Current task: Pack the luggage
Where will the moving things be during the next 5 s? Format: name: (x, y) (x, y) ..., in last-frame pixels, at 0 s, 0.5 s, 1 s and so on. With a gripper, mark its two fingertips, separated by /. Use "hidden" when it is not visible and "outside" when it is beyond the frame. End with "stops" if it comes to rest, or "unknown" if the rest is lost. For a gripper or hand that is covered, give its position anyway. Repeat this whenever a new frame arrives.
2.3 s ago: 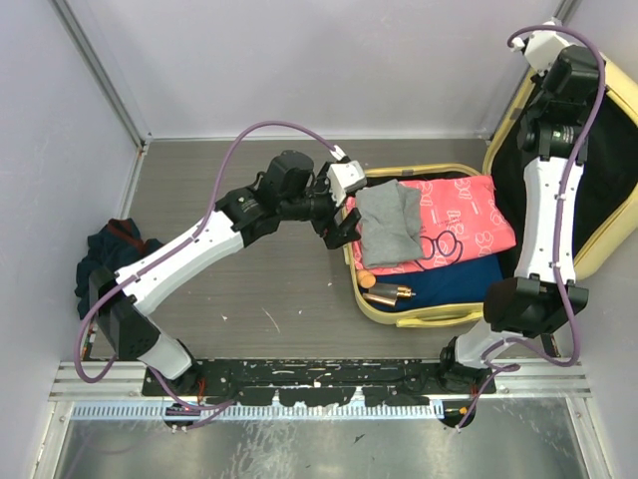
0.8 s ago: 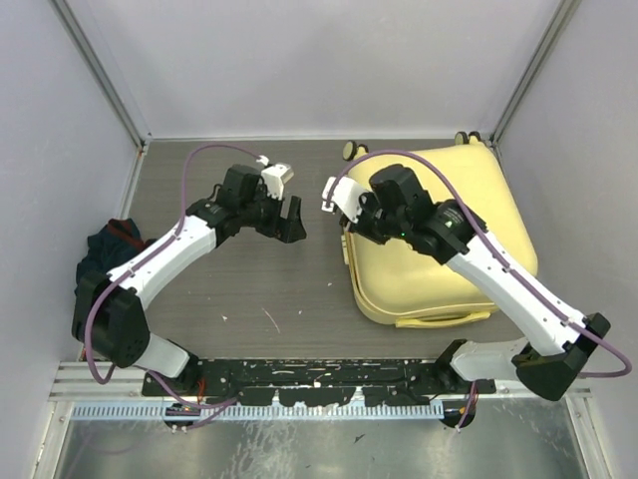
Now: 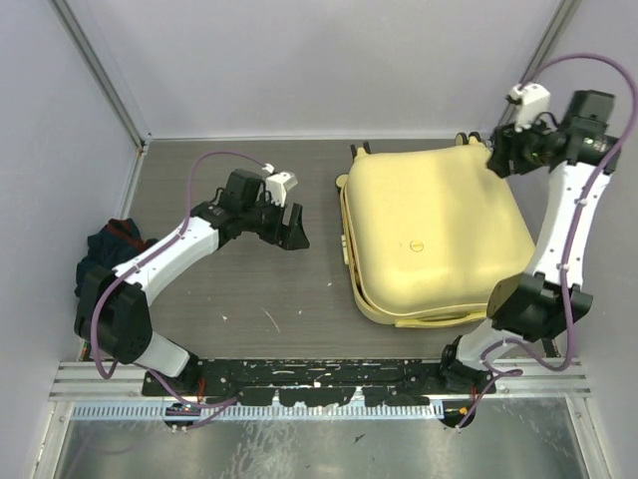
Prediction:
yellow hard-shell suitcase: (433, 236) (433, 236) (419, 236) (324, 237) (278, 234) (270, 232) (286, 223) (313, 208) stops
robot's left gripper: (289, 235)/(309, 244) (290, 224)/(308, 228) (268, 215)/(284, 212) (200, 195)/(220, 185) (144, 234)/(167, 216) (152, 277)/(169, 259) (174, 265)/(188, 252) (204, 226)/(217, 215) (199, 252)/(211, 238) (210, 265)/(224, 250) (232, 266)/(248, 252)
robot's right gripper: (485, 164)/(505, 156) (531, 214)/(549, 206) (500, 242)/(514, 235) (396, 259)/(405, 245) (340, 273)/(349, 256) (332, 270)/(344, 257) (403, 204)/(417, 203) (427, 213)/(443, 214) (397, 253)/(412, 244) (393, 241)/(398, 237) (392, 240)/(393, 240)

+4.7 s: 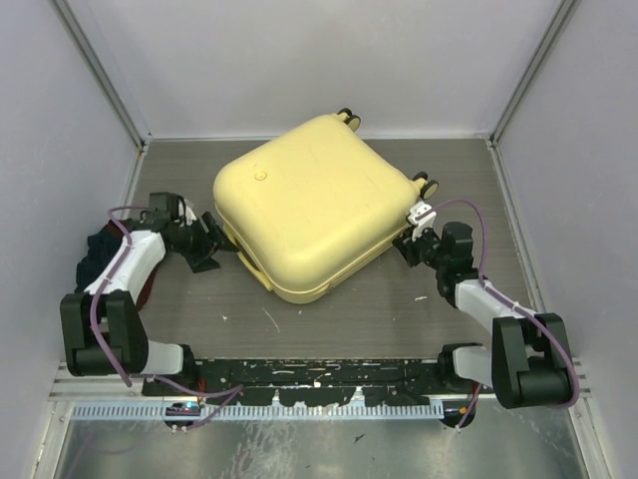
yellow hard-shell suitcase: (315, 207) (315, 207) (311, 211) (309, 208) (308, 202) (306, 189) (304, 182) (303, 181) (296, 187) (268, 201) (264, 201)
robot's left gripper: (220, 265)/(237, 249) (240, 273)/(251, 264) (229, 262)/(230, 261) (222, 250)/(224, 249) (222, 242)/(224, 241) (223, 230)/(224, 229) (223, 221)/(224, 220) (221, 220)/(226, 218) (150, 171)/(179, 166) (278, 181)/(286, 218) (324, 255)/(302, 294)
robot's right gripper: (393, 240)/(393, 240) (394, 240)/(394, 240) (404, 249)/(405, 248) (408, 249)/(409, 249) (408, 234)/(408, 233) (403, 210)/(403, 210) (387, 183)/(387, 183) (378, 180)/(378, 180) (369, 202)/(369, 202) (336, 245)/(336, 245) (335, 249)/(335, 249)

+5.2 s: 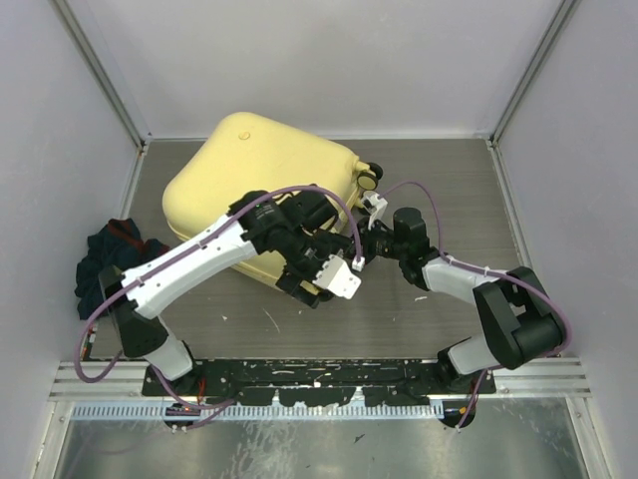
yellow hard-shell suitcase: (262, 202) (262, 202) (266, 203) (286, 203) (296, 205) (294, 210) (288, 209) (277, 209) (267, 210) stops
robot's left gripper: (331, 258)/(308, 294) (331, 266)/(318, 285) (331, 271)/(319, 287) (312, 289)/(298, 304) (298, 297)/(282, 309) (276, 300)/(259, 311) (291, 286)/(256, 318) (346, 256)/(314, 283) (350, 265)/(318, 276) (342, 273)/(323, 277) (340, 286)/(322, 288)
robot's right gripper: (335, 249)/(336, 248) (338, 247)/(338, 247) (350, 240)/(350, 240) (386, 228)/(387, 228) (407, 231)/(407, 231) (397, 234)/(397, 234) (385, 237)/(386, 237) (353, 258)/(353, 258) (351, 259)/(352, 258) (356, 255)/(356, 255) (358, 224)/(358, 224)

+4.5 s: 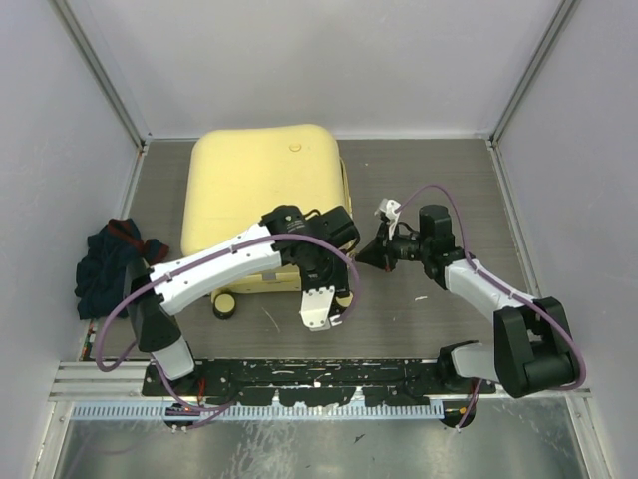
yellow hard-shell suitcase: (266, 211) (268, 213) (282, 217) (291, 217) (297, 216) (306, 213) (316, 210) (306, 203) (299, 200) stops
robot's left gripper: (342, 274)/(323, 277) (340, 287)/(321, 289) (333, 297)/(315, 301) (308, 291)/(278, 320) (233, 213)/(253, 244) (231, 176)/(251, 166) (274, 149)/(286, 149) (240, 139)/(266, 144) (215, 217)/(240, 231) (240, 268)/(262, 292) (265, 271)/(278, 290)
robot's right gripper: (356, 255)/(357, 254) (358, 222)/(358, 221) (371, 227)/(372, 227) (383, 247)/(383, 247) (384, 248)/(384, 248) (382, 248)/(382, 247) (383, 248)/(383, 248) (368, 245)/(368, 245) (356, 247)/(357, 247) (360, 252)/(360, 252) (361, 249)/(362, 249)

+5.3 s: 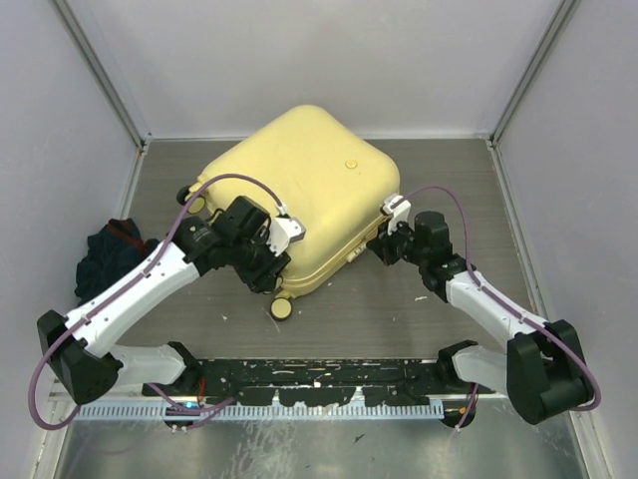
yellow hard-shell suitcase: (299, 200) (304, 200) (311, 205) (313, 207) (313, 208) (308, 210) (296, 214) (295, 217) (292, 218) (285, 220) (285, 220)
robot's left gripper: (262, 271)/(272, 285) (241, 261)/(249, 277) (226, 259)/(229, 277) (224, 257)/(225, 276) (226, 257)/(224, 277) (219, 251)/(217, 286) (203, 217)/(226, 243) (208, 207)/(223, 201) (237, 162)/(252, 165) (262, 197)/(284, 223) (313, 244)/(320, 286)
robot's right gripper: (369, 242)/(369, 242) (393, 240)/(393, 240) (401, 254)/(401, 254) (415, 238)/(415, 238) (403, 211)/(404, 211) (390, 209)/(390, 209) (380, 221)/(380, 220) (370, 237)/(370, 237) (365, 261)/(366, 260) (342, 276)/(342, 276) (342, 274)/(342, 274)

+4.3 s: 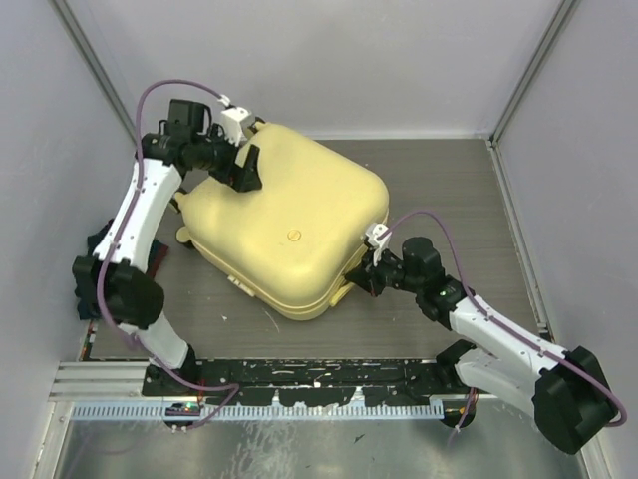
yellow hard-shell suitcase: (285, 220) (285, 220) (284, 220) (284, 220) (296, 210) (302, 203) stops
robot's left gripper: (240, 169)/(263, 184) (304, 235)/(316, 275) (314, 249)/(316, 287) (317, 257)/(314, 290) (313, 250)/(307, 282) (295, 260)/(293, 291) (325, 290)/(324, 311) (332, 285)/(332, 303) (300, 306)/(300, 307) (312, 287)/(314, 309) (334, 274)/(338, 293)
robot's right gripper: (346, 275)/(346, 275) (341, 275)/(342, 275) (352, 267)/(353, 267) (381, 238)/(381, 238) (394, 239)/(395, 238) (370, 263)/(370, 262) (369, 262)/(369, 262) (369, 262)/(369, 261) (375, 261)/(376, 260) (381, 259)/(382, 259) (381, 259)/(382, 259)

